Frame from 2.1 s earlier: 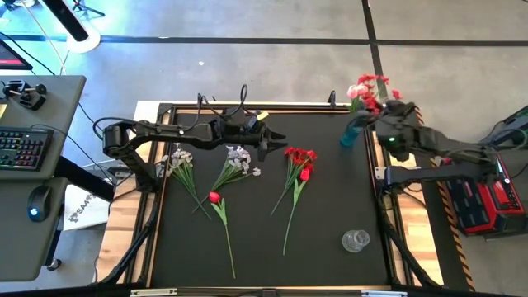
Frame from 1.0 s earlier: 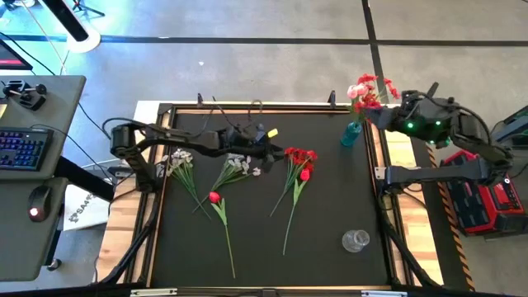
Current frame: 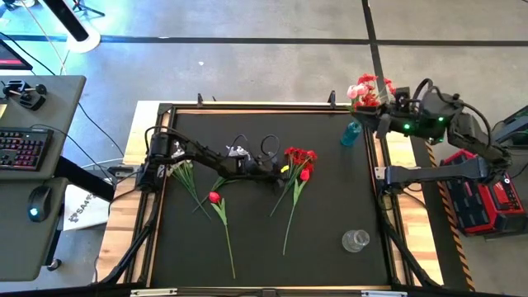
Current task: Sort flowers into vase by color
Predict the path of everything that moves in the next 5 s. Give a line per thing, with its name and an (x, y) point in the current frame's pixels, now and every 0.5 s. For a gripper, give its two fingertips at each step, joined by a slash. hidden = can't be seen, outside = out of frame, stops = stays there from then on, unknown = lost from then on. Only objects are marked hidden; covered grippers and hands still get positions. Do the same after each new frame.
red flower bunch: (295, 171) (297, 172) (301, 173) (301, 172) (302, 171) (303, 171) (305, 170) (309, 163) (307, 107) (302, 93) (309, 114)
left gripper: (285, 175)/(285, 182) (289, 176)/(288, 184) (293, 180)/(292, 187) (293, 182)/(291, 186) (293, 182)/(291, 186) (293, 182)/(291, 186) (294, 180)/(292, 183) (298, 168)/(297, 172) (294, 120)/(294, 123) (284, 110)/(284, 112) (289, 128)/(289, 130)
right gripper: (350, 111)/(351, 116) (345, 115)/(345, 122) (342, 126)/(341, 134) (342, 132)/(340, 141) (336, 140)/(334, 151) (328, 146)/(326, 158) (326, 145)/(323, 156) (329, 149)/(326, 159) (320, 151)/(313, 157) (299, 131)/(290, 137) (294, 127)/(288, 131)

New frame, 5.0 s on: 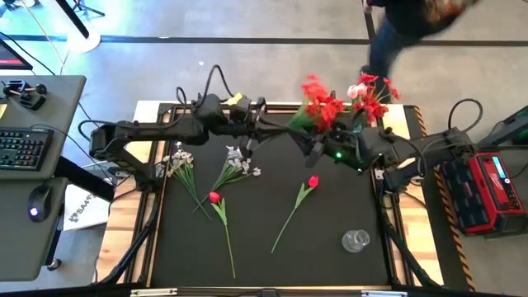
red flower bunch: (309, 114) (320, 121) (339, 119) (355, 109) (359, 107) (362, 105) (363, 105) (363, 106) (360, 107) stops
left gripper: (289, 128)/(289, 130) (291, 136)/(291, 141) (289, 142)/(289, 148) (289, 140)/(289, 145) (289, 139)/(289, 144) (289, 138)/(289, 144) (289, 138)/(290, 144) (289, 138)/(290, 144) (286, 142)/(287, 148) (289, 153)/(290, 159) (299, 166)/(300, 173)
right gripper: (294, 127)/(288, 131) (305, 129)/(302, 132) (331, 131)/(329, 134) (349, 124)/(347, 126) (353, 122)/(351, 125) (357, 121)/(354, 123) (357, 120)/(355, 122) (355, 120)/(352, 123) (351, 120)/(349, 126) stops

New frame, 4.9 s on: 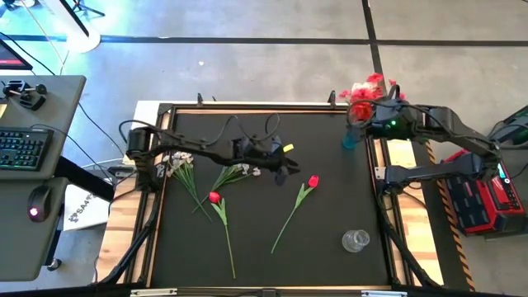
pale lavender flower bunch: (231, 171) (231, 171) (231, 171) (231, 171) (232, 170) (238, 167) (255, 156) (267, 139) (283, 134) (295, 140) (303, 143)
left gripper: (299, 164)/(300, 171) (300, 179)/(300, 185) (287, 182)/(285, 189) (249, 174)/(246, 183) (228, 176)/(224, 183) (229, 174)/(227, 178) (247, 161)/(246, 164) (263, 151)/(263, 155) (278, 150)/(278, 154) (286, 154)/(286, 158) (291, 154)/(291, 161)
right gripper: (348, 120)/(347, 130) (344, 119)/(347, 128) (343, 116)/(339, 126) (340, 118)/(336, 128) (332, 120)/(328, 129) (317, 123)/(313, 130) (308, 134)/(305, 143) (296, 154)/(293, 166) (287, 160)/(283, 172) (287, 158)/(285, 164) (298, 161)/(297, 164)

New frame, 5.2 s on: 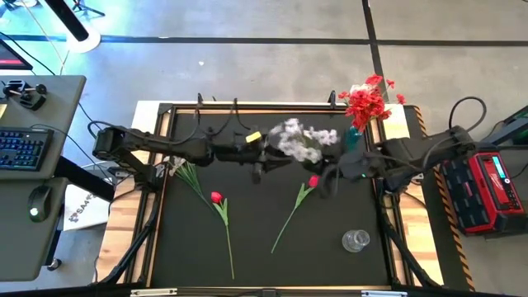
pale lavender flower bunch: (305, 144) (339, 176) (363, 208) (364, 217) (359, 221) (358, 222) stops
left gripper: (292, 154)/(292, 162) (291, 164)/(291, 172) (290, 171)/(291, 180) (288, 180)/(289, 188) (288, 184)/(289, 192) (292, 196)/(291, 203) (294, 202)/(291, 210) (295, 207)/(291, 215) stops
right gripper: (304, 162)/(302, 165) (343, 190)/(342, 193) (369, 214)/(368, 217) (368, 221)/(368, 225) (368, 220)/(369, 229) (377, 219)/(381, 236) (380, 226)/(386, 240) (370, 223)/(374, 236) (366, 224)/(369, 236) stops

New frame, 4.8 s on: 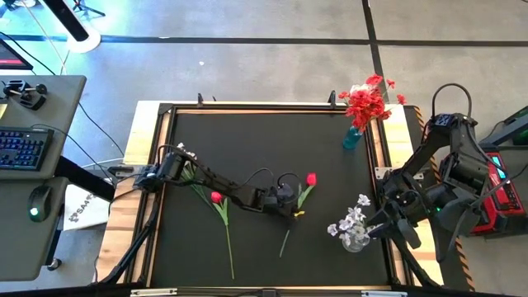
red tulip: (299, 203) (301, 203) (302, 203) (297, 201) (296, 201) (308, 173) (319, 145) (331, 155) (332, 167) (345, 170) (359, 172)
left gripper: (296, 210)/(294, 217) (297, 211)/(295, 217) (298, 212)/(296, 216) (291, 214)/(290, 218) (287, 205)/(285, 209) (298, 181)/(297, 184) (309, 157)/(308, 160) (314, 169)/(314, 172) (314, 179)/(313, 183) (311, 185)/(311, 191) (308, 190)/(309, 198)
right gripper: (365, 224)/(367, 235) (365, 224)/(367, 235) (365, 224)/(367, 235) (365, 222)/(367, 233) (363, 219)/(365, 231) (360, 200)/(361, 212) (356, 181)/(356, 193) (333, 171)/(329, 186) (321, 163)/(318, 174) (337, 170)/(335, 178) (353, 178)/(351, 182)

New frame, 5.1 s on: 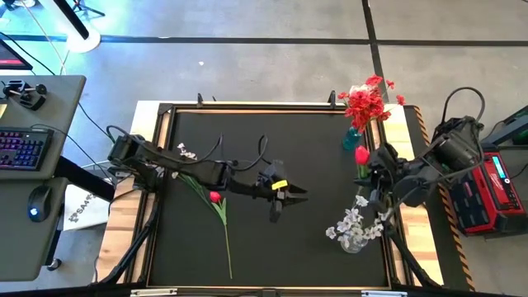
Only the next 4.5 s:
red tulip: (361, 172) (366, 186) (366, 204) (368, 214) (360, 221) (354, 219) stops
left gripper: (308, 191)/(309, 200) (309, 186)/(309, 195) (308, 186)/(309, 194) (308, 186)/(309, 193) (301, 189)/(303, 196) (274, 204)/(271, 212) (240, 205)/(235, 212) (219, 197)/(213, 204) (201, 191)/(195, 198) (199, 191)/(196, 195)
right gripper: (356, 180)/(355, 183) (365, 195)/(363, 198) (363, 205)/(362, 209) (365, 215)/(364, 218) (367, 215)/(369, 225) (370, 200)/(370, 216) (365, 205)/(366, 221) (364, 212)/(365, 228) (362, 216)/(364, 233) (358, 213)/(358, 229)

